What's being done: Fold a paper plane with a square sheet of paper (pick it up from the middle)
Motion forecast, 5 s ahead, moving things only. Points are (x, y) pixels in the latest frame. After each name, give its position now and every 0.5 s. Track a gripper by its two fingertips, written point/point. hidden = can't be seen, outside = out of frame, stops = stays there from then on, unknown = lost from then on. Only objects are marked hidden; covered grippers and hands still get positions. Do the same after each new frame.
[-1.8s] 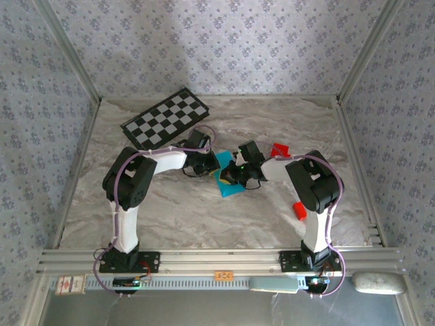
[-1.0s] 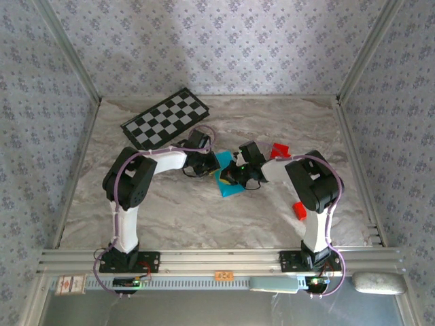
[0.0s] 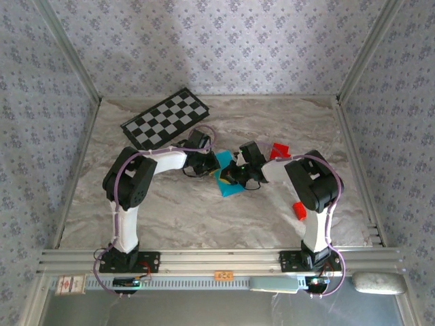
robot's left gripper: (217, 170)/(218, 169) (217, 170)/(218, 169) (207, 156)/(210, 154) (202, 158)/(204, 157) (214, 167)/(215, 166) (218, 173)/(218, 173) (217, 175)/(217, 175) stops

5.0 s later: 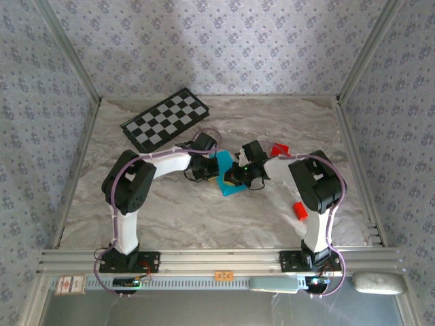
robot's left gripper: (215, 176)/(215, 176) (219, 185)/(220, 185) (226, 190)/(226, 190) (225, 192)/(225, 192) (216, 197)/(216, 197) (220, 186)/(220, 186) stops
robot's right gripper: (224, 181)/(225, 182) (225, 181)/(225, 181) (225, 181)/(225, 182) (225, 181)/(225, 181) (224, 180)/(224, 180) (224, 177)/(224, 177) (224, 177)/(224, 177) (226, 180)/(227, 181) (225, 182)/(225, 182) (225, 182)/(225, 182) (230, 173)/(230, 173)

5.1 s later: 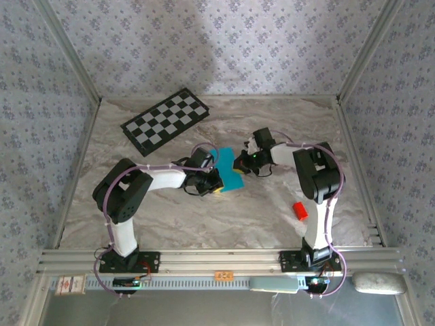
robot's left gripper: (221, 189)/(221, 189) (221, 189)/(221, 189) (218, 191)/(218, 191) (226, 182)/(227, 181) (227, 185)/(228, 185) (215, 194)/(218, 193) (223, 172)/(228, 170) (220, 172)/(221, 171) (217, 175)/(218, 174) stops
robot's right gripper: (234, 169)/(234, 169) (243, 156)/(244, 156) (233, 173)/(233, 173) (234, 176)/(234, 176) (234, 176)/(235, 176) (234, 175)/(234, 175) (235, 160)/(242, 164) (235, 168)/(242, 173) (231, 173)/(238, 178) (229, 175)/(233, 178) (227, 176)/(227, 176)

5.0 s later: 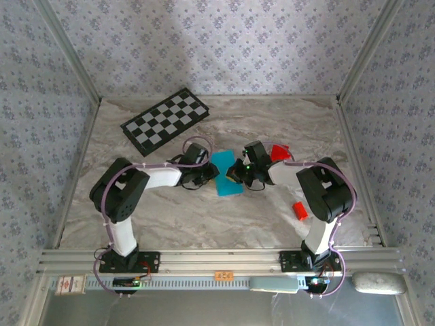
blue folded paper: (226, 173) (224, 159) (217, 147) (212, 145) (202, 145) (180, 148) (177, 159) (190, 168) (190, 168) (194, 169) (213, 175)
robot's left gripper: (214, 176)/(217, 174) (199, 170)/(209, 158) (211, 160)/(216, 149) (214, 156)/(215, 151) (209, 158)/(210, 158) (173, 163)/(173, 163) (177, 170)/(178, 171) (194, 179)/(204, 177) (161, 170)/(174, 159) (147, 181)/(162, 167) (157, 184)/(172, 168)
robot's right gripper: (227, 176)/(227, 176) (226, 159)/(227, 159) (220, 147)/(221, 147) (221, 144)/(221, 144) (230, 143)/(234, 149) (247, 147)/(258, 153) (256, 149)/(268, 156) (255, 153)/(265, 160) (204, 170)/(213, 171) (189, 178)/(197, 179) (214, 184)/(221, 184)

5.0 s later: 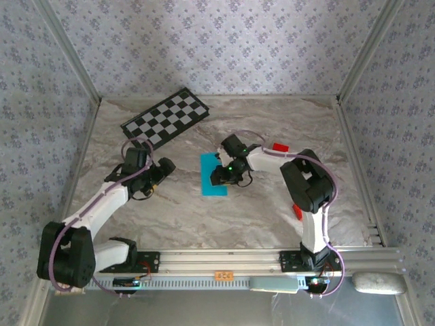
robot's left gripper: (156, 184)/(172, 168) (182, 186)/(198, 174) (200, 189)/(209, 181) (205, 189)/(211, 184) (210, 188)/(214, 185) (213, 185)/(215, 184) stops
robot's right gripper: (213, 184)/(221, 184) (219, 178)/(226, 179) (223, 179)/(228, 180) (224, 179)/(228, 181) (224, 179)/(228, 181) (224, 179)/(228, 180) (223, 170)/(235, 169) (218, 187)/(228, 176) (215, 195)/(222, 182) (216, 189)/(218, 183) (216, 188)/(217, 184)

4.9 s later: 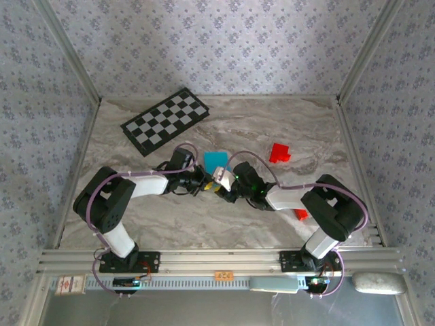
robot's left gripper: (214, 183)/(214, 183) (198, 177)/(201, 173) (205, 171)/(208, 169) (211, 176)/(212, 174) (212, 175)/(214, 174) (213, 175)/(214, 174) (213, 175)/(215, 174) (214, 175)/(215, 174) (214, 175)/(215, 174) (214, 175)/(215, 174) (202, 168)/(206, 166)
robot's right gripper: (216, 189)/(218, 184) (215, 190)/(215, 190) (215, 199)/(215, 199) (215, 197)/(215, 197) (222, 190)/(223, 190) (223, 187)/(224, 187) stops

